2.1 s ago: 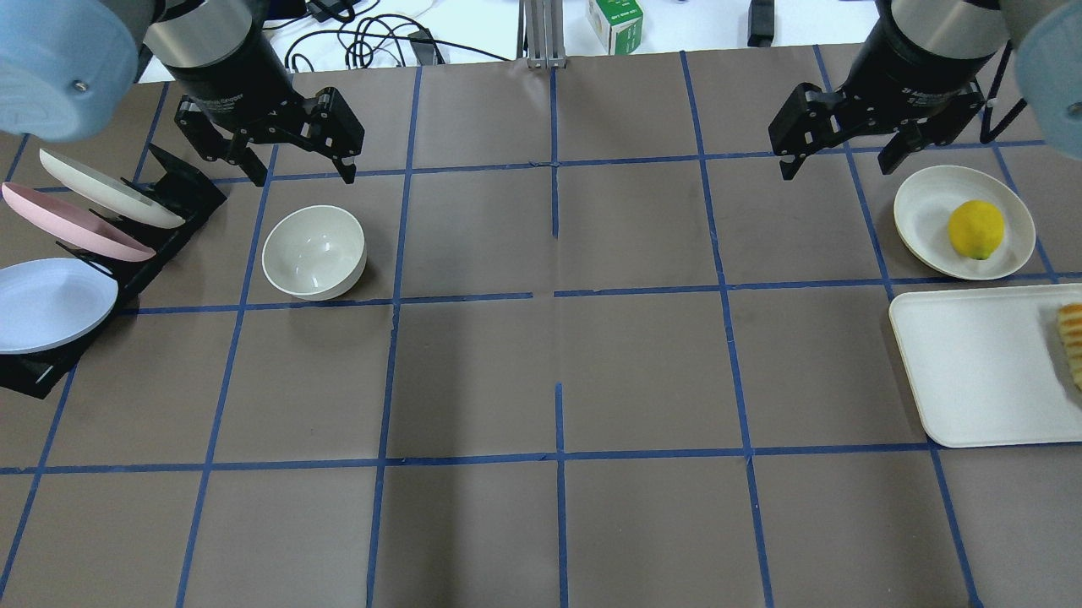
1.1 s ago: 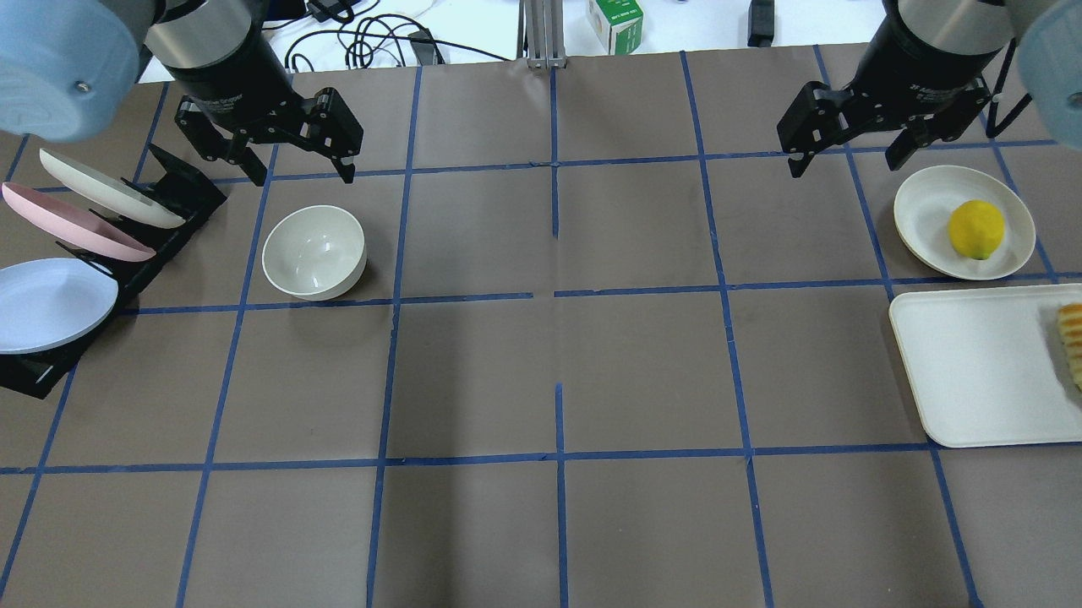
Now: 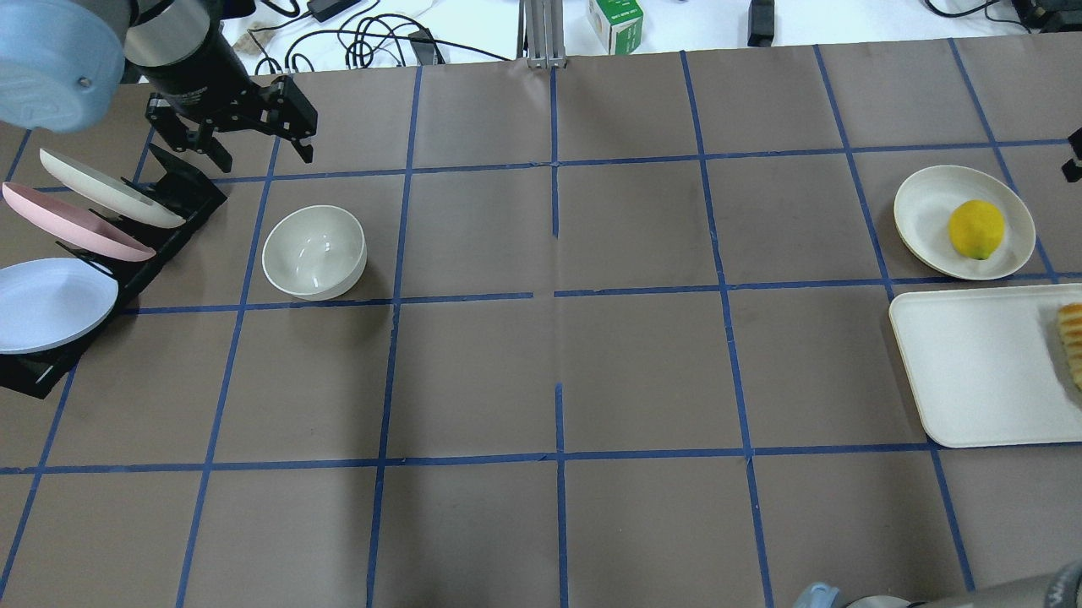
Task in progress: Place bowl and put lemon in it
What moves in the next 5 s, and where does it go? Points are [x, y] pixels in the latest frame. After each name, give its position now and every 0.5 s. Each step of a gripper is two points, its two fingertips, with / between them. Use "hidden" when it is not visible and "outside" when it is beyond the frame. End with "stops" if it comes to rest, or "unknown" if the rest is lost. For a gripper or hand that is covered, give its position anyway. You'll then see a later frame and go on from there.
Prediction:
white bowl: [314, 253] [314, 253] [314, 253] [314, 253] [317, 247] [322, 234] [389, 193] [516, 227] [555, 270] stops
yellow lemon: [976, 230] [976, 230] [976, 230] [979, 230] [1008, 220] [1067, 197] [1067, 197] [940, 190] [805, 198] [779, 206] [660, 214]
robot's left gripper: [235, 165]/[309, 156] [210, 196]/[276, 187] [226, 234]/[285, 227] [238, 252]/[294, 246] [254, 256]/[296, 251] [277, 244]/[277, 244] [345, 203]/[345, 203] [470, 233]/[470, 233] [506, 272]/[506, 272] [473, 255]/[515, 248] [393, 190]/[457, 178]
robot's right gripper: [1069, 175]/outside [987, 198]/[1051, 197] [958, 218]/[1017, 218] [960, 226]/[1001, 226] [992, 202]/[1032, 202] [1065, 186]/outside [1046, 189]/outside [903, 183]/[958, 183] [769, 194]/[824, 197] [735, 204]/[788, 207] [636, 205]/[682, 210]

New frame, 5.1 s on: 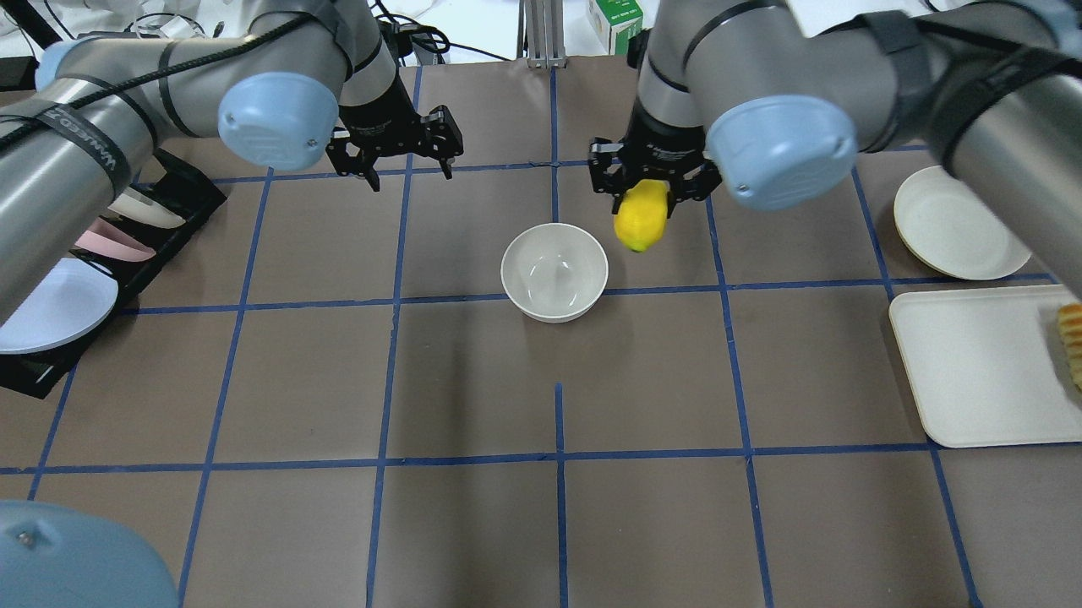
yellow lemon: [641, 215] [574, 238] [562, 255] [556, 273] stops
robot's left gripper: [385, 187]/[450, 175] [329, 187]/[402, 177] [297, 210]/[378, 200] [287, 216]/[370, 206] [294, 229]/[375, 220] [287, 220]/[371, 210] [279, 214]/[366, 203] [280, 215]/[367, 206] [280, 216]/[364, 220] [270, 201]/[354, 202] [261, 191]/[343, 186]
robot's right gripper: [621, 207]/[667, 212] [549, 230]/[589, 232] [536, 260]/[572, 259] [534, 274]/[575, 271] [533, 246]/[597, 240] [638, 206]/[719, 206] [753, 206]/[843, 197] [778, 194]/[870, 182] [779, 191]/[870, 180] [777, 194]/[868, 183] [763, 191]/[854, 184]

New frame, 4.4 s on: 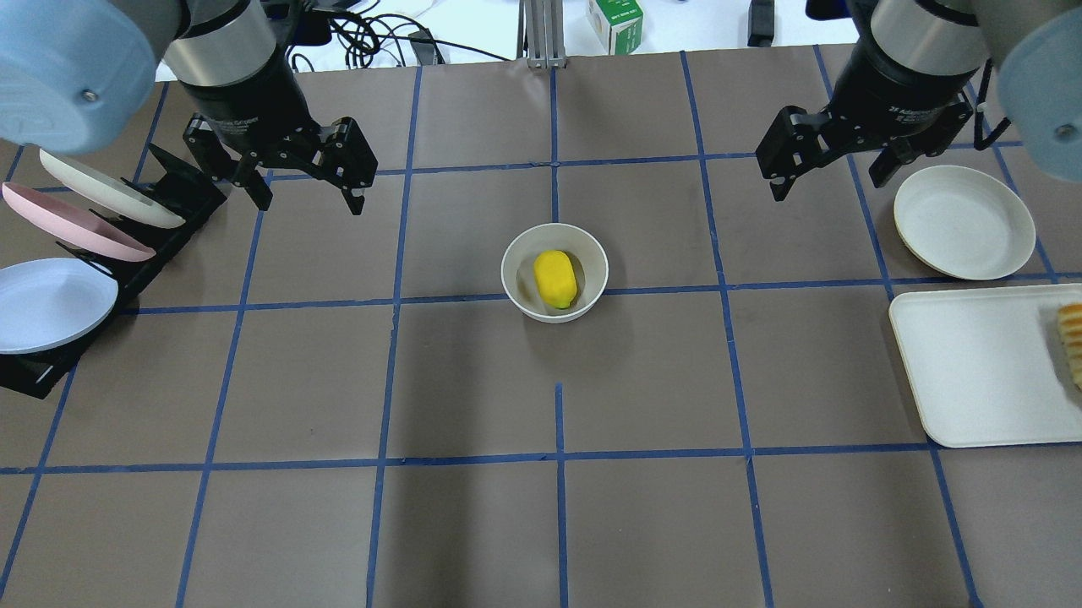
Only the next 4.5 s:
robot's left gripper: [274, 205]/[358, 208] [262, 192]/[345, 187] [248, 197]/[332, 193] [220, 207]/[308, 206] stops

